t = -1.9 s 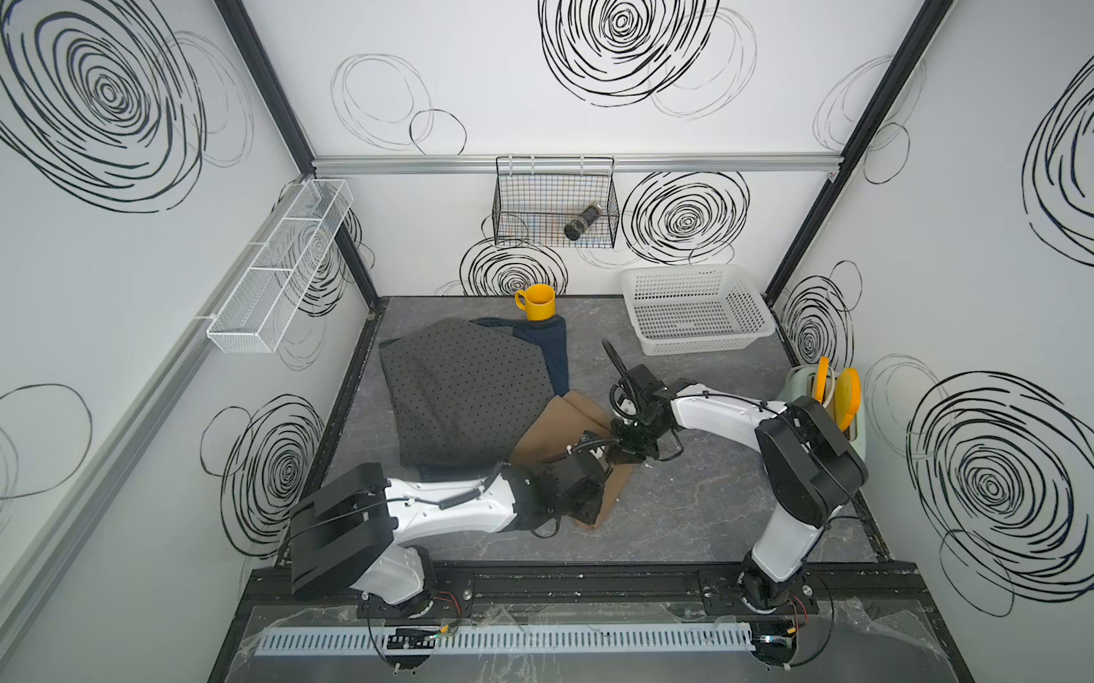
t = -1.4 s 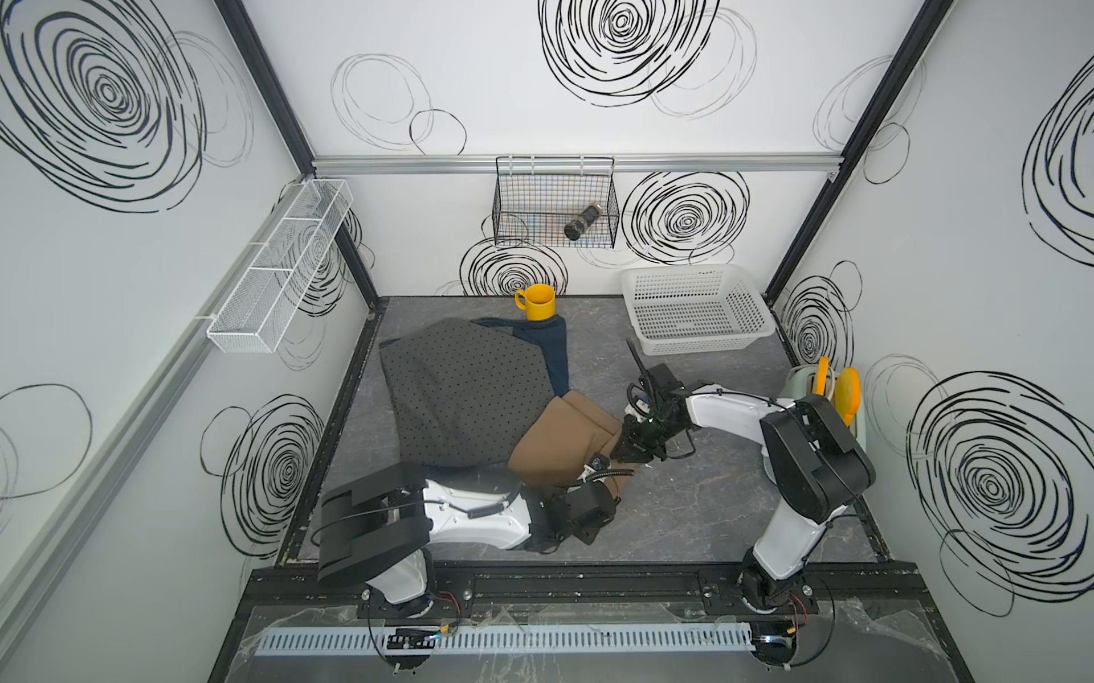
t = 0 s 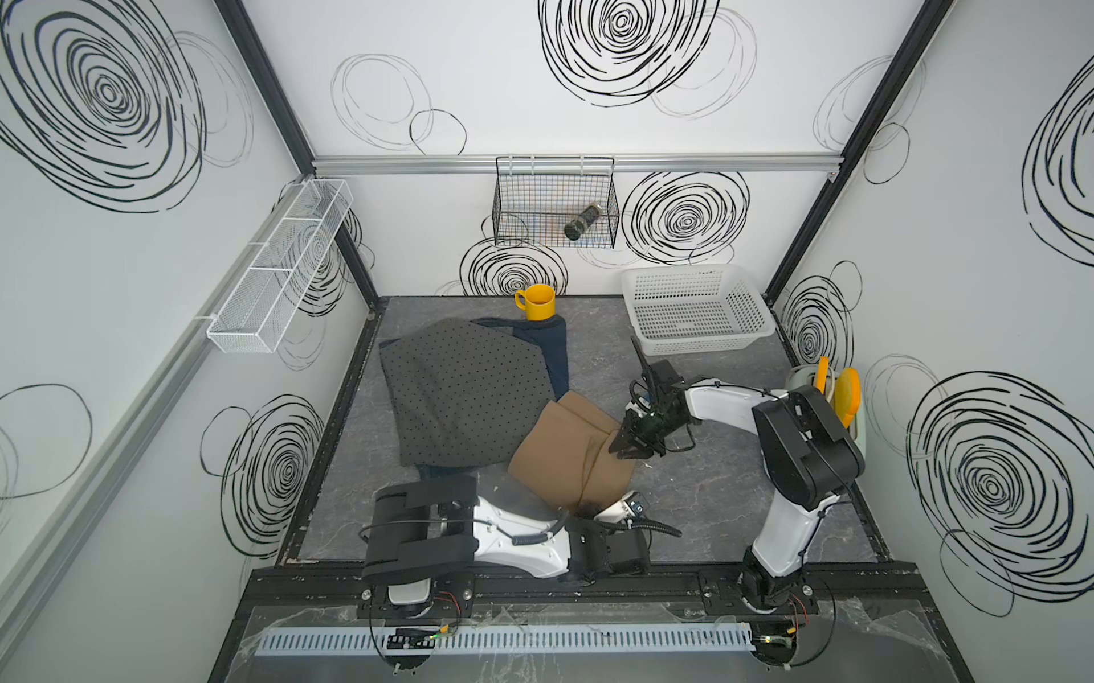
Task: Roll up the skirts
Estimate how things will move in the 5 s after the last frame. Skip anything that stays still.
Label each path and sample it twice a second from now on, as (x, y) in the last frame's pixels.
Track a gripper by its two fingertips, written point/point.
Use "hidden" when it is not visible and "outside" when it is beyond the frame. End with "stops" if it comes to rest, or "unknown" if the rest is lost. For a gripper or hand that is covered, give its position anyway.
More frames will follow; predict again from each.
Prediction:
brown skirt: (574, 456) (574, 460) (574, 464) (576, 466) (581, 466) (627, 476) stops
robot's left gripper: (597, 511)/(603, 519) (591, 516)/(596, 520) (595, 518)/(600, 521) (592, 518)/(596, 521) (588, 509)/(602, 515) (584, 489)/(597, 492) (597, 487)/(602, 488) (592, 489)/(601, 491) (617, 498)/(650, 528) (629, 502)/(661, 532) (644, 503)/(678, 536)
robot's right gripper: (610, 450)/(618, 456) (610, 431)/(627, 444) (617, 464)/(639, 479) (599, 466)/(619, 475) (619, 466)/(624, 467) (664, 479)/(669, 480) (670, 468)/(676, 468) (658, 471)/(663, 471) stops

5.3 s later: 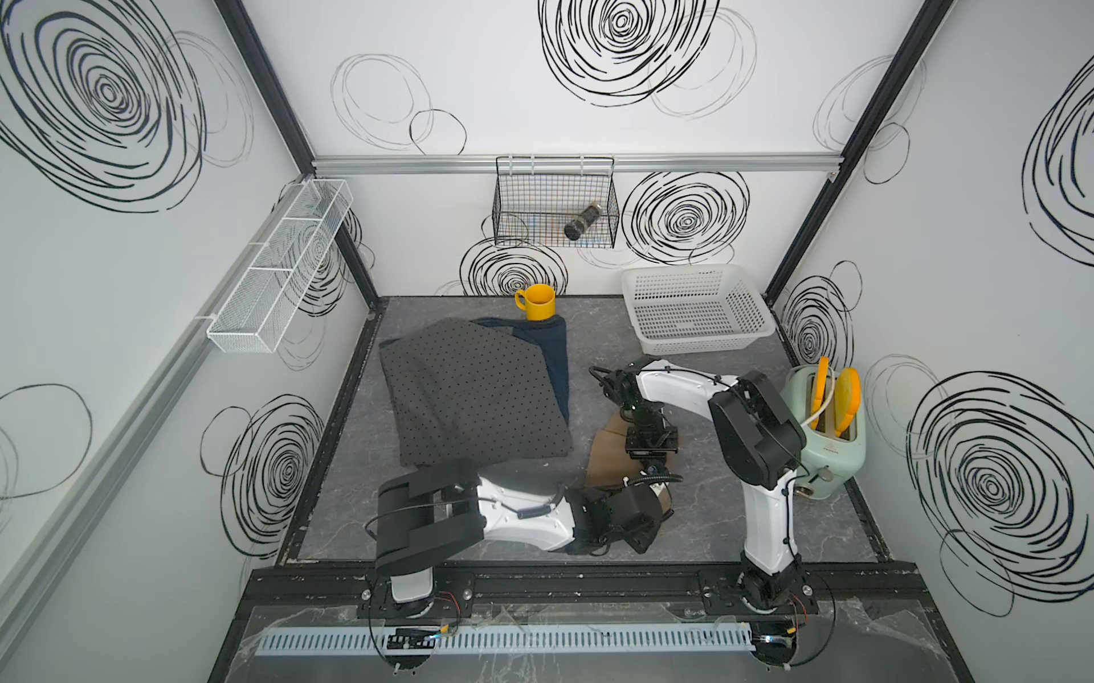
brown skirt: (631, 473) (607, 466) (602, 466) (600, 466) (595, 466) (602, 459) (621, 470) (621, 471) (622, 471) (611, 478) (605, 482)
robot's left gripper: (651, 511)/(656, 514) (613, 503)/(617, 504) (600, 505)/(603, 505) (599, 504)/(601, 503) (597, 505)/(599, 504) (601, 487)/(628, 491) (602, 485)/(640, 516) (626, 499)/(658, 543) (633, 509)/(635, 511) (608, 508)/(611, 509) (596, 513)/(598, 513)
robot's right gripper: (654, 472)/(660, 472) (623, 452)/(645, 458) (620, 446)/(643, 460) (618, 458)/(637, 470) (606, 461)/(621, 469) (616, 452)/(622, 454) (641, 467)/(647, 468) (641, 471)/(647, 474) (640, 472)/(646, 476) (626, 447)/(650, 464) (614, 472)/(643, 489)

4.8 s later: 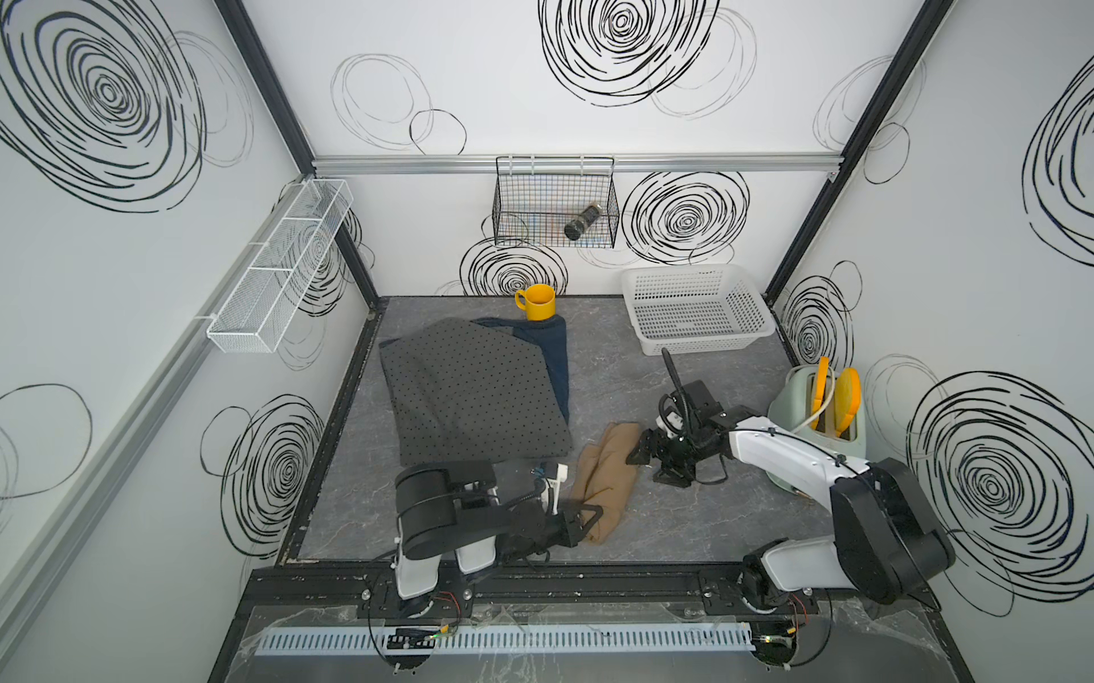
brown skirt: (607, 482) (602, 483) (596, 483) (591, 483) (611, 460) (647, 425) (673, 320) (662, 273) (669, 294) (673, 308) (665, 327)
robot's left gripper: (598, 511)/(600, 511) (592, 515)/(594, 515) (591, 516)/(594, 516) (589, 516)/(591, 515) (577, 509)/(595, 502) (582, 474)/(604, 476) (567, 446)/(599, 450) (554, 438)/(590, 442) (555, 446)/(592, 451) (561, 439)/(598, 444) (572, 416)/(608, 414)
robot's right gripper: (626, 462)/(652, 479) (607, 470)/(631, 486) (596, 480)/(619, 494) (592, 480)/(605, 488) (593, 466)/(598, 468) (640, 427)/(646, 428) (681, 313)/(685, 316) (658, 257)/(659, 260) (670, 288)/(671, 291) (674, 306)/(676, 310) (665, 327)/(668, 331)

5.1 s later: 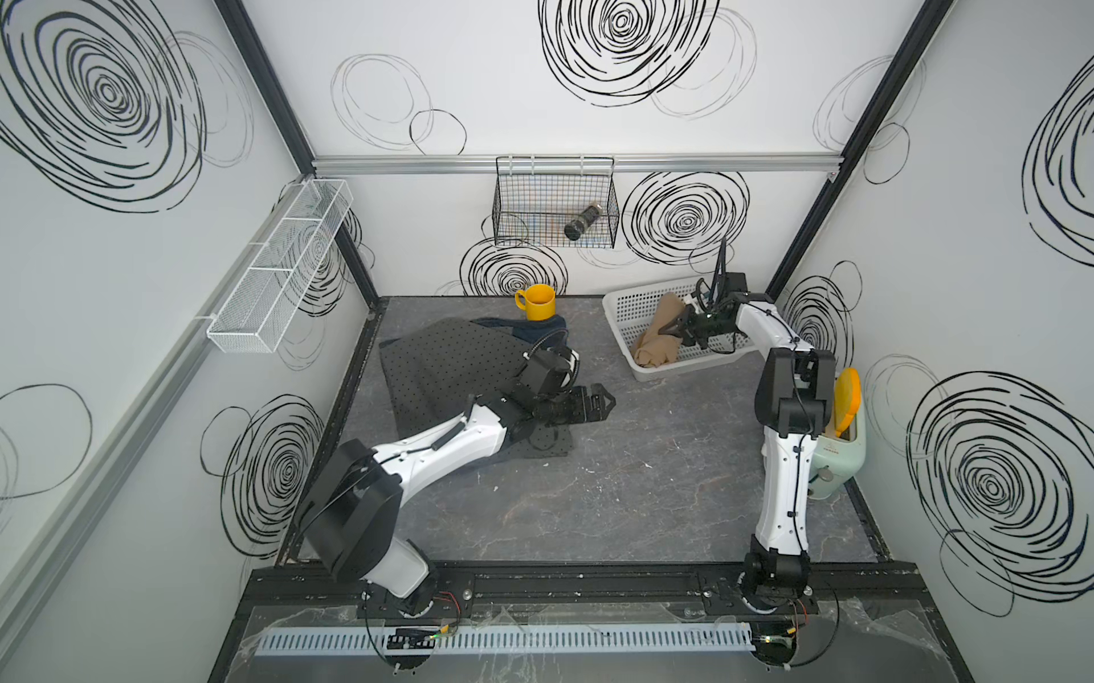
brown skirt: (663, 331) (655, 352) (643, 362) (647, 363) (645, 368) (646, 366) (646, 365) (646, 365) (649, 357) (661, 320) (674, 305)
white plastic basket: (682, 324) (673, 341) (684, 372) (687, 376) (687, 377) (689, 376) (689, 376) (689, 376) (691, 367) (700, 331) (712, 316)
robot's left gripper: (578, 407)/(614, 402) (602, 361)/(624, 354) (606, 354)/(613, 353) (613, 350)/(621, 349) (613, 353)/(625, 351) (612, 345)/(634, 340) (583, 352)/(619, 344) (547, 363)/(584, 349) (458, 423)/(494, 400) (478, 421)/(517, 407) (518, 420)/(558, 417)
robot's right gripper: (660, 331)/(663, 335) (652, 346)/(656, 349) (639, 356)/(642, 359) (646, 352)/(649, 356) (642, 365)/(644, 369) (641, 360)/(652, 372) (648, 344)/(676, 365) (646, 384)/(675, 395) (631, 422)/(664, 435) (664, 359)/(694, 375) (707, 351)/(735, 368)

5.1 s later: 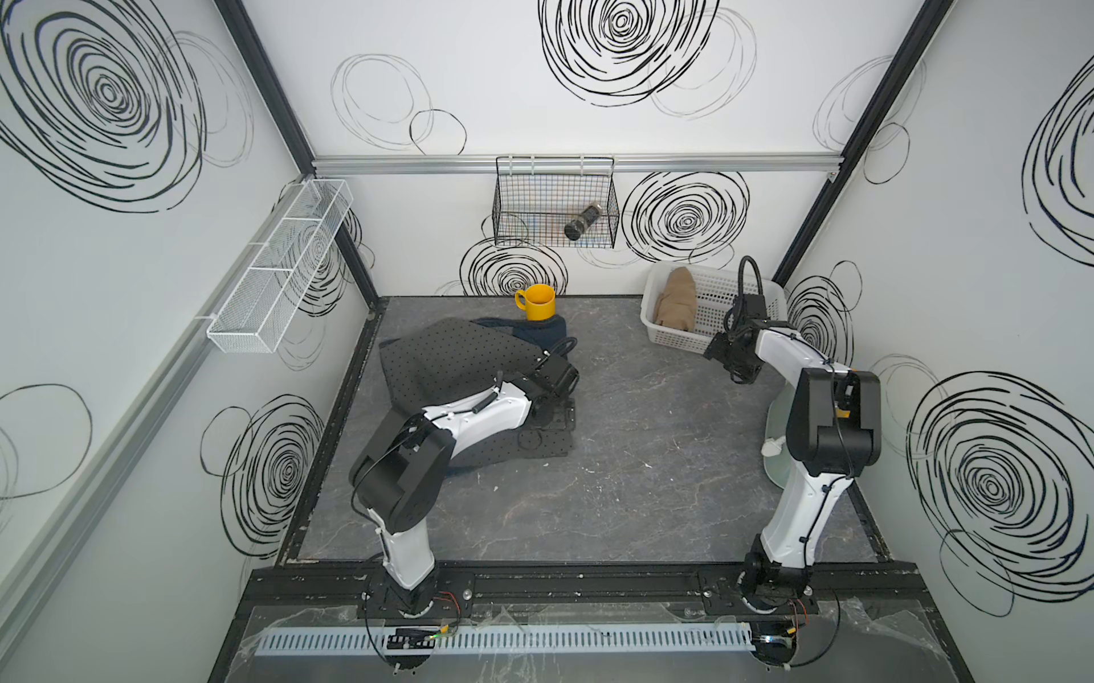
grey dotted skirt: (470, 393) (470, 393) (460, 381) (460, 379) (576, 367) (575, 402) (574, 422) (571, 416) (569, 396) (587, 360) (606, 350)
robot's left gripper: (524, 420)/(565, 419) (550, 434)/(566, 436) (528, 370)/(532, 370) (534, 369)/(536, 369) (650, 417)/(652, 419) (596, 458)/(598, 460) (575, 499)/(577, 501) (575, 501)/(576, 503) (558, 373)/(560, 374) (535, 195)/(538, 196) (580, 376)/(583, 378)
robot's right gripper: (713, 355)/(741, 372) (675, 370)/(703, 384) (664, 385)/(692, 398) (661, 388)/(688, 402) (686, 360)/(713, 378) (644, 404)/(671, 421) (646, 390)/(671, 407) (645, 389)/(652, 394) (658, 337)/(659, 338) (697, 219)/(698, 220) (688, 347)/(689, 348)

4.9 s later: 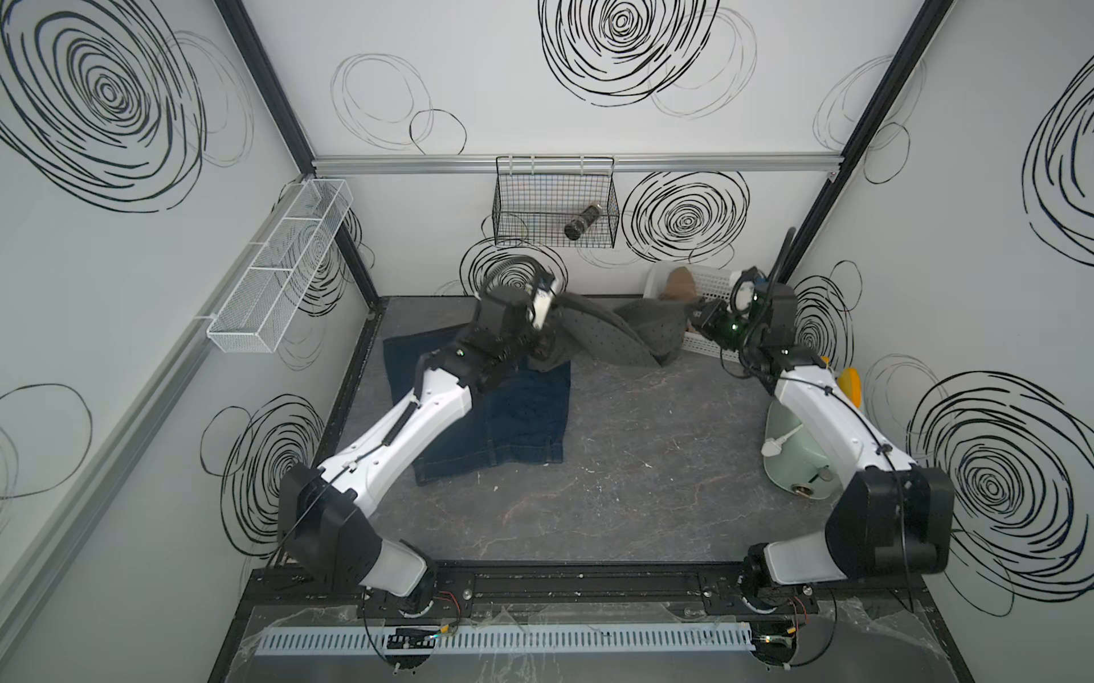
grey dotted skirt: (602, 331) (624, 425) (635, 465) (636, 466) (636, 462) (608, 439) (586, 424) stops
robot's left gripper: (550, 316)/(554, 318) (596, 526)/(606, 547) (531, 451)/(574, 462) (516, 437)/(552, 426) (548, 417)/(550, 416) (525, 386)/(527, 385) (496, 372)/(522, 361) (491, 452)/(529, 438) (512, 513)/(542, 501) (515, 505)/(517, 505) (502, 510)/(503, 509)
robot's right gripper: (686, 305)/(687, 306) (705, 411)/(706, 412) (725, 424)/(742, 441) (647, 433)/(668, 440) (635, 421)/(654, 426) (634, 418)/(652, 423) (563, 436)/(580, 438) (604, 440)/(624, 445) (685, 429)/(700, 439) (693, 433)/(709, 444) (673, 416)/(692, 424)

